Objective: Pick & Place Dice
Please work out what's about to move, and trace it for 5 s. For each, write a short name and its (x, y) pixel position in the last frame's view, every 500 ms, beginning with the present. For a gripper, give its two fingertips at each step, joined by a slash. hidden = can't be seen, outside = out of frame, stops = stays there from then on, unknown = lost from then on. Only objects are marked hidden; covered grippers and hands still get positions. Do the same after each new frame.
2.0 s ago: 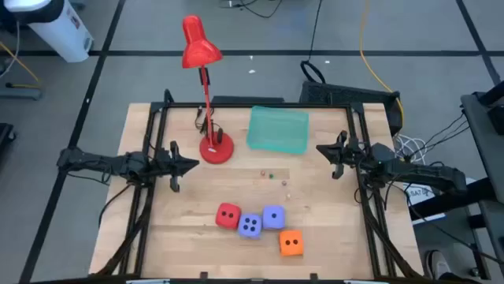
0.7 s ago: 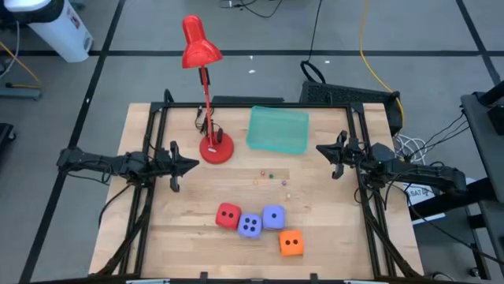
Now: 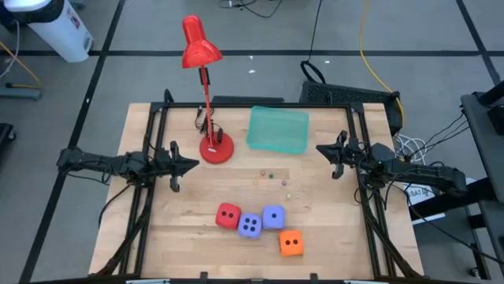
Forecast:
robot's left gripper: (199, 162)/(199, 163) (199, 162)/(199, 163) (199, 162)/(199, 163) (199, 162)/(199, 163) (198, 160)/(198, 161) (195, 150)/(196, 151) (193, 146)/(194, 147) (192, 144)/(193, 144) (195, 148)/(195, 149) stops
robot's right gripper: (319, 145)/(319, 145) (319, 145)/(319, 145) (319, 145)/(319, 145) (319, 145)/(319, 145) (319, 145)/(319, 145) (325, 138)/(325, 138) (313, 143)/(313, 140) (302, 181)/(302, 166) (292, 233)/(291, 212) (293, 256)/(291, 234) (291, 254)/(289, 232)

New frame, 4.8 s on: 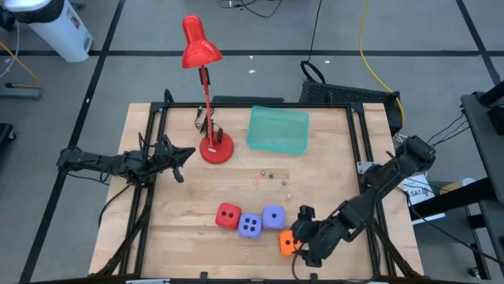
robot's right gripper: (292, 255)/(290, 233) (292, 255)/(290, 233) (293, 256)/(290, 235) (298, 258)/(294, 237) (298, 256)/(294, 235) (297, 262)/(292, 240) (300, 263)/(295, 241) (297, 262)/(292, 240) (301, 257)/(295, 235) stops

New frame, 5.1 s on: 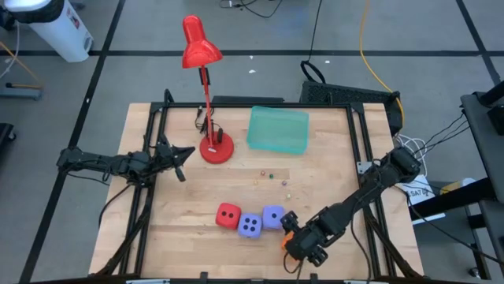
orange foam die: (295, 245) (296, 248) (291, 241) (291, 241) (291, 240) (291, 241) (291, 240) (290, 238) (293, 231) (297, 223) (298, 221)
robot's right gripper: (300, 257)/(286, 239) (297, 256)/(287, 237) (291, 245)/(285, 225) (289, 244)/(284, 223) (292, 249)/(288, 228) (293, 251)/(288, 230) (299, 247)/(295, 227) (296, 244)/(295, 227) (293, 236)/(293, 224) (296, 232)/(296, 217) (298, 237)/(295, 214)

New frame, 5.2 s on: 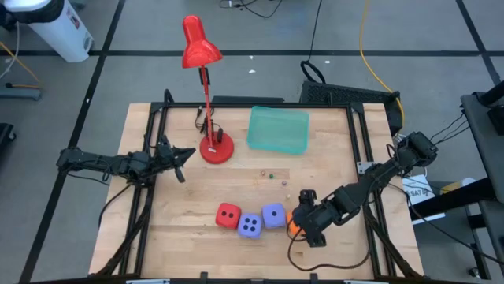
orange foam die: (298, 222) (298, 221) (292, 220) (291, 223) (290, 217) (287, 207) (284, 198) (283, 196) (283, 196) (281, 198) (279, 204)
purple foam die: (273, 215) (273, 215) (267, 217) (265, 219) stops
robot's right gripper: (300, 236)/(296, 212) (300, 236)/(296, 213) (301, 238)/(296, 217) (297, 235)/(295, 213) (294, 227)/(293, 205) (288, 218)/(288, 195) (292, 214)/(291, 191) (292, 212)/(289, 191) (288, 204)/(280, 183) (288, 208)/(279, 189) (285, 212)/(274, 194)

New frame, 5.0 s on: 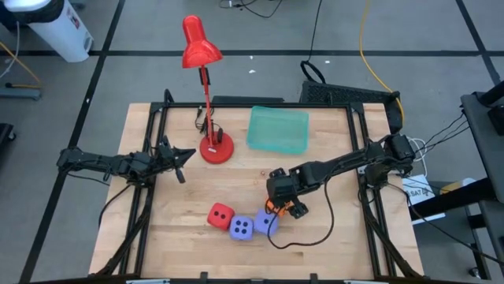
orange foam die: (279, 204) (284, 209) (290, 214) (288, 217) (286, 219) hidden hidden (310, 193) stops
purple foam die: (241, 228) (241, 228) (241, 228) (241, 228) (236, 231) (230, 234) stops
purple foam die: (265, 222) (266, 223) (265, 223) (265, 224) (261, 228) (255, 234) stops
robot's right gripper: (285, 212)/(274, 194) (297, 223)/(289, 202) (292, 227)/(286, 205) (289, 228)/(287, 206) (290, 231)/(287, 210) (292, 227)/(290, 209) (290, 219)/(289, 202) (303, 204)/(303, 193) (311, 204)/(307, 182) (312, 196)/(309, 175) (311, 203)/(307, 183)

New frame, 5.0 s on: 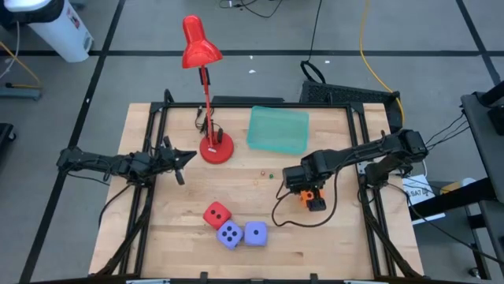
orange foam die: (312, 195) (313, 195) (304, 174) (294, 153) (284, 130) (281, 125) (280, 129) (277, 129) (274, 130) stops
robot's left gripper: (196, 152)/(197, 153) (196, 152)/(197, 153) (196, 152)/(197, 153) (196, 152)/(197, 153) (196, 151)/(197, 152) (196, 152)/(197, 153) (199, 151)/(199, 151) (227, 133)/(227, 133) (260, 124)/(260, 125) (272, 130)/(272, 130) (270, 129)/(270, 129)
robot's right gripper: (311, 203)/(307, 183) (314, 202)/(309, 182) (315, 203)/(312, 185) (303, 193)/(302, 174) (283, 133)/(288, 114) (280, 136)/(285, 119) (278, 134)/(283, 117) (274, 139)/(276, 120) (271, 138)/(273, 119) stops

